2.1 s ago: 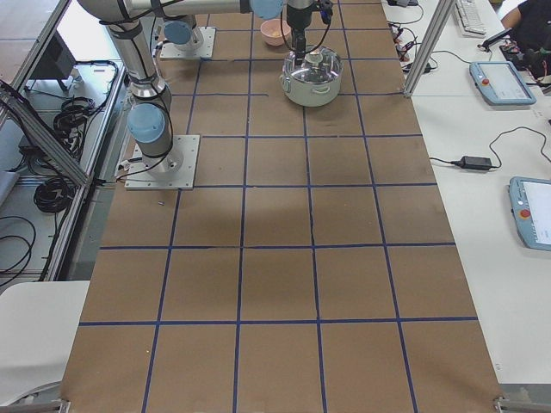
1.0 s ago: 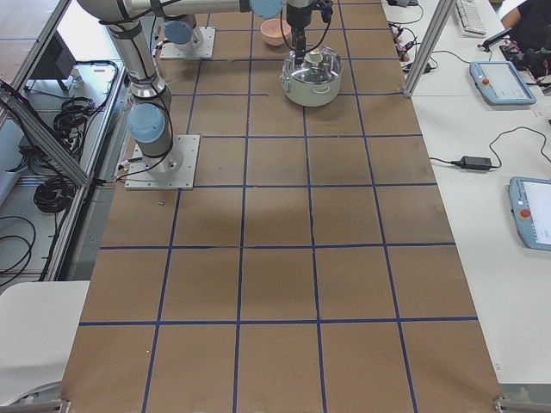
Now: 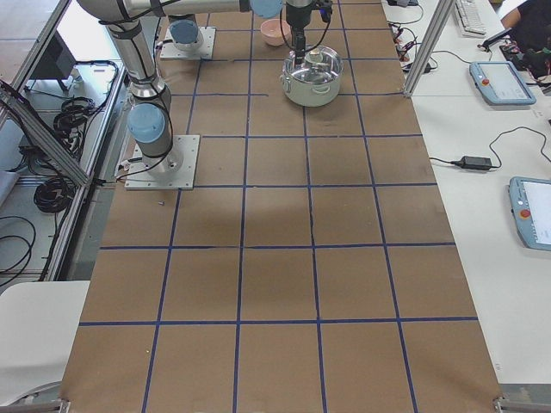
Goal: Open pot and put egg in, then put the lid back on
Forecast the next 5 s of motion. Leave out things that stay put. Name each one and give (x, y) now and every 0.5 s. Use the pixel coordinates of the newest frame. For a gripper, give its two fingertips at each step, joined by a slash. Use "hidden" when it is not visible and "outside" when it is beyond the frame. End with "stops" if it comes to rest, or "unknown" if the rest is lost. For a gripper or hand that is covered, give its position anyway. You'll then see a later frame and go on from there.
robot's left gripper: outside/(288, 1) outside/(289, 6) (273, 7)/(288, 16) (270, 17)/(285, 24) (268, 19)/(284, 25) (268, 22)/(284, 28) (267, 27)/(282, 33) (266, 28)/(281, 34) (267, 29)/(281, 35) stops
robot's right gripper: (295, 47)/(299, 63) (296, 46)/(300, 63) (306, 42)/(309, 57) (310, 42)/(312, 56) (310, 51)/(311, 64) (311, 54)/(312, 63) (312, 54)/(313, 63) (315, 53)/(316, 62) (316, 48)/(318, 59) (317, 51)/(318, 59) (317, 45)/(318, 53)

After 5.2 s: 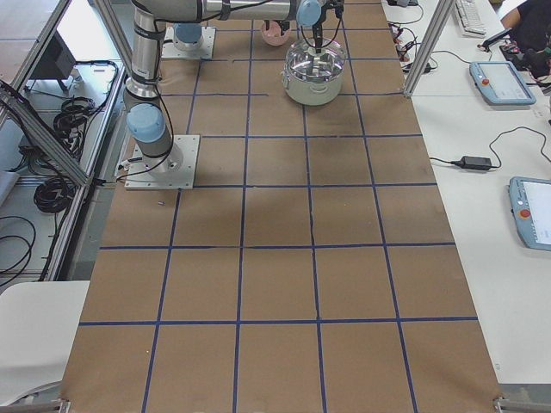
glass pot lid: (315, 58) (303, 55) (293, 64) (288, 68) stops
robot's right gripper: (315, 38)/(316, 46) (299, 48)/(300, 56) (294, 51)/(295, 60) (291, 54)/(292, 63) stops

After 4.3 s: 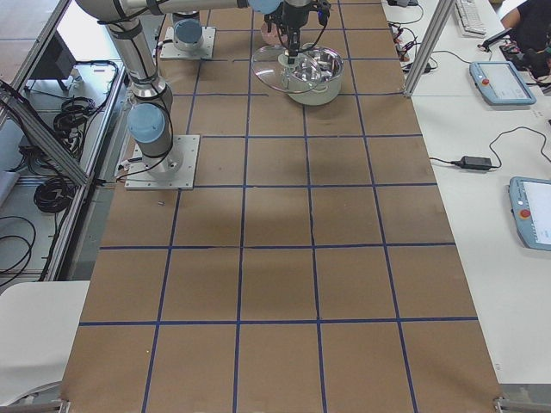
brown egg: (275, 34) (275, 34) (275, 34) (276, 34) (277, 33) (277, 33) hidden hidden hidden hidden (311, 49)
robot's left gripper: (269, 34)/(281, 41) (270, 34)/(282, 41) (269, 35)/(282, 42) (269, 36)/(281, 43) (272, 39)/(279, 43) (273, 38)/(280, 41) (274, 31)/(280, 35) (276, 17)/(283, 20) (294, 15)/(302, 18) (310, 37)/(317, 40) (308, 48)/(315, 52)

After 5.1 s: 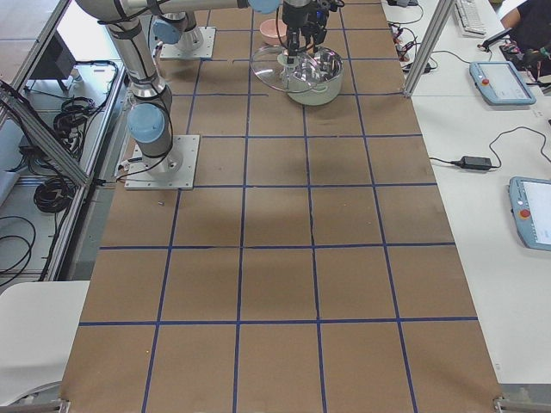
glass pot lid: (286, 68) (294, 69) (309, 64) (322, 58) (318, 61) (316, 63) stops
brown egg: (311, 49) (308, 60) (307, 65) stops
robot's left gripper: (308, 49)/(315, 53) (308, 19)/(318, 26) outside outside outside outside outside outside stops
robot's right gripper: (290, 54)/(291, 63) (292, 55)/(293, 64) (317, 49)/(320, 58) (324, 44)/(327, 52) (321, 48)/(323, 55) (318, 50)/(320, 57) (318, 49)/(320, 56) (316, 51)/(319, 59) (316, 52)/(319, 59) (315, 49)/(320, 59) (311, 29)/(317, 43)

